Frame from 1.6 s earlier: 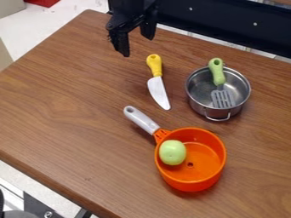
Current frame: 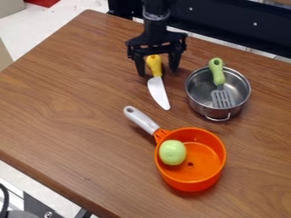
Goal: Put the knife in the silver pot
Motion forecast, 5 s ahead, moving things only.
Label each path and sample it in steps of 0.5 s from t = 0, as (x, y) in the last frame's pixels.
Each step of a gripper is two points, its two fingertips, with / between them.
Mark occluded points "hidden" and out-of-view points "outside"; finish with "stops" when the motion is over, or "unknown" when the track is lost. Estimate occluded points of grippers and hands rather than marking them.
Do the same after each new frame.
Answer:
toy knife with yellow handle: (157, 82) (157, 82) (156, 81) (156, 81) (159, 70) (163, 57) (182, 59) (200, 70) (215, 84) (228, 97) (235, 101)
black robot gripper: (141, 76)/(174, 71) (142, 74)/(170, 70) (143, 72)/(166, 69) (144, 70)/(163, 68) (143, 60)/(160, 57) (141, 49)/(157, 42) (156, 52)/(170, 43) (171, 63)/(184, 54) (184, 78)/(196, 68) (196, 92)/(207, 81) (202, 97)/(213, 86)

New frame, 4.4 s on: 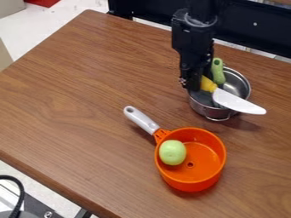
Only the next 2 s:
toy knife with yellow handle: (226, 96) (234, 101) (237, 101) (237, 101) (234, 101)
spatula with green handle: (220, 84) (221, 85) (225, 84) (228, 83) (229, 83)
black robot gripper: (194, 91)/(206, 80) (202, 97)/(212, 85) (205, 100)/(214, 89) (205, 103)/(219, 85) (196, 88)/(214, 67)

